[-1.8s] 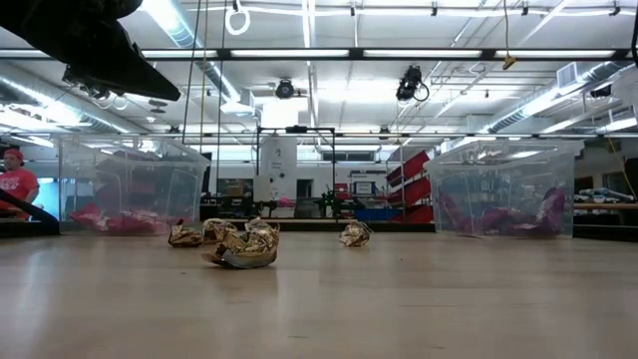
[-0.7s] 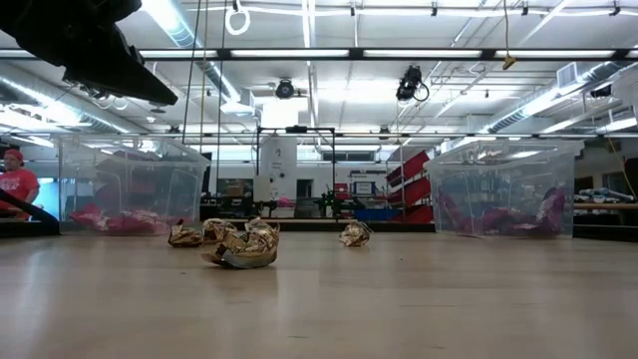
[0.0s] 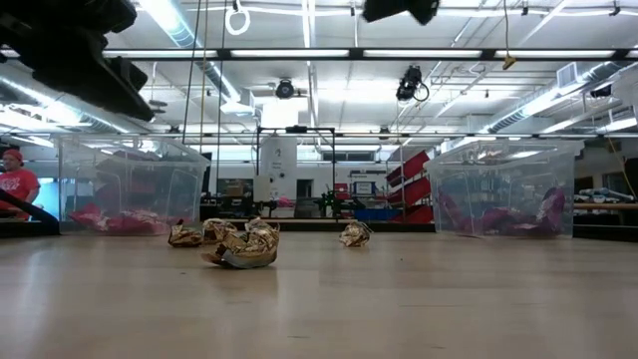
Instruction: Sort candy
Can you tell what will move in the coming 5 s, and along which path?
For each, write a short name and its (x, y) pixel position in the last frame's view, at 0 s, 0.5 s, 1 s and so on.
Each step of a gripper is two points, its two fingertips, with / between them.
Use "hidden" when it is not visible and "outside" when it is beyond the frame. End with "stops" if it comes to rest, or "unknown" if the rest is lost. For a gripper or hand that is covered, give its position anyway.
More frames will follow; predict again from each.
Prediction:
robot's left gripper: (151, 117)/(141, 112) (159, 143)/(146, 140) (176, 165)/(158, 165) (185, 191)/(162, 192) (192, 237)/(170, 242) (208, 261)/(192, 269) (215, 256)/(201, 263) (217, 254)/(204, 262) (220, 251)/(208, 258) stops
robot's right gripper: (370, 11)/(369, 16) (320, 52)/(320, 55) (293, 92)/(294, 94) (298, 116)/(299, 119) (289, 96)/(292, 102) (291, 95)/(296, 106) (313, 129)/(317, 141) (308, 130)/(312, 144) (276, 188)/(283, 195) (267, 233)/(276, 230) (248, 223)/(263, 221)

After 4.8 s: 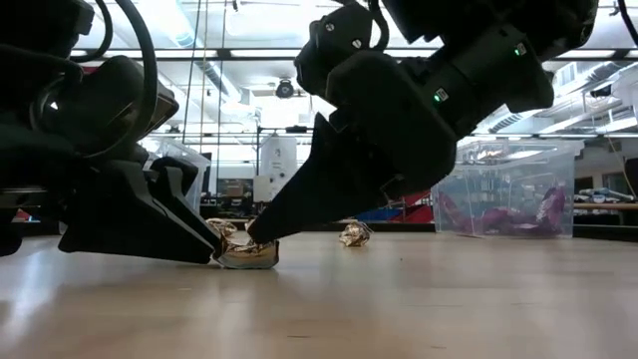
gold-wrapped candy: (246, 248) (247, 249) (247, 249) (247, 249) (246, 248) (245, 247) (246, 246) (245, 238) (246, 216) hidden hidden
robot's left gripper: (220, 252)/(209, 259) (221, 252)/(210, 258) (224, 246)/(215, 251) (211, 233)/(194, 237) (214, 241)/(200, 247) (214, 244)/(201, 250) (214, 244)/(201, 250) (215, 233)/(202, 237) (214, 112)/(200, 106) (202, 35)/(186, 24) (204, 62)/(190, 55)
robot's right gripper: (257, 234)/(269, 230) (248, 223)/(263, 221) (254, 230)/(268, 227) (255, 232)/(269, 228) (251, 235)/(263, 227) (252, 260)/(265, 248) (255, 258)/(263, 249) (256, 257)/(261, 253) (269, 201)/(272, 201) (351, 30)/(349, 38) outside

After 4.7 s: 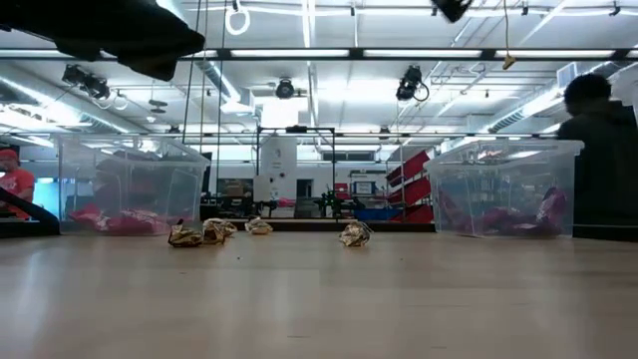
robot's left gripper: (201, 44)/(184, 35) (205, 64)/(192, 57) (208, 70)/(196, 65) (206, 80)/(194, 77) (206, 81)/(194, 78) (207, 82)/(196, 80) (226, 81)/(220, 85) (252, 137)/(250, 146) (224, 198)/(216, 205) (242, 182)/(237, 188) (248, 176)/(243, 182)
robot's right gripper: outside outside outside outside outside outside outside (431, 30)/(436, 42) (354, 110)/(363, 117) (350, 161)/(364, 167) (344, 210)/(364, 214)

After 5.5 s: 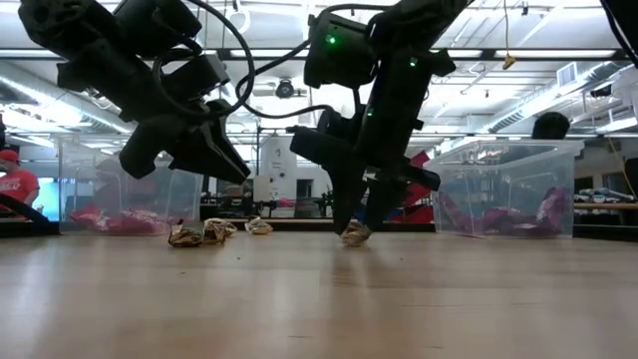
gold-wrapped candy: (355, 234) (362, 235) (363, 236) (370, 210) (389, 135) hidden hidden hidden hidden hidden hidden
robot's left gripper: (248, 176)/(243, 181) (249, 175)/(243, 181) (249, 176)/(243, 181) (249, 175)/(245, 180) (251, 173)/(247, 178) (253, 170)/(249, 175) (255, 168)/(251, 173) (255, 168)/(251, 173) (253, 169)/(250, 174) (255, 167)/(251, 173) (262, 157)/(259, 162)
robot's right gripper: (338, 229)/(360, 232) (346, 231)/(362, 233) (352, 232)/(358, 233) (353, 214)/(355, 214) (393, 110)/(393, 111) (601, 4)/(601, 5) outside outside outside outside outside

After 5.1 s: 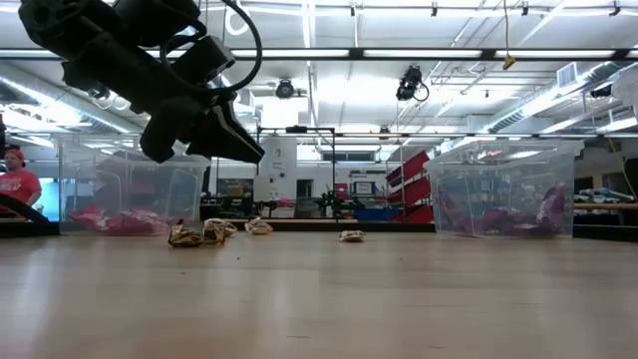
robot's left gripper: (263, 155)/(260, 160) (263, 155)/(260, 160) (263, 155)/(260, 160) (263, 155)/(260, 160) (260, 141)/(256, 146) (162, 163)/(147, 162) (161, 191)/(146, 193) (179, 200)/(159, 204) (184, 211)/(167, 216) (188, 238)/(172, 245) (190, 237)/(180, 242)

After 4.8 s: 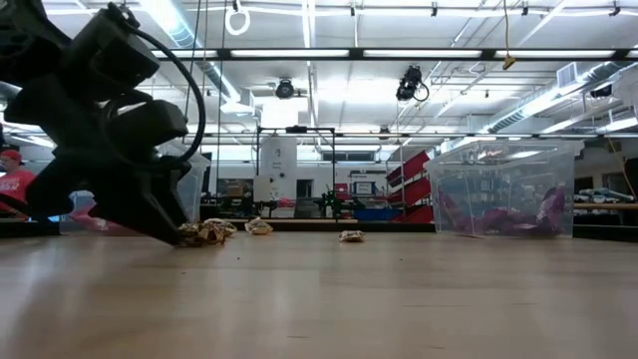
gold-wrapped candy: (192, 235) (200, 230) (243, 173) (295, 82) (314, 40) (316, 28) (316, 28) (317, 28) (325, 29) (346, 33) (404, 34)
robot's left gripper: (191, 236)/(178, 243) (190, 235)/(187, 237) (220, 202)/(218, 203) (302, 61)/(301, 62) (310, 43)/(309, 44) (312, 29)/(312, 30) (312, 29)/(312, 29) (312, 30)/(312, 30) (312, 29)/(312, 30) (304, 58)/(305, 67) (294, 92)/(292, 102)
robot's right gripper: outside (448, 13)/(448, 19) (438, 7)/(438, 13) (384, 9)/(383, 12) (343, 22)/(347, 24) (320, 23)/(328, 27) (314, 25)/(321, 29) (316, 26)/(318, 27) (317, 26)/(318, 26) (323, 30)/(323, 31) (403, 27)/(403, 28)

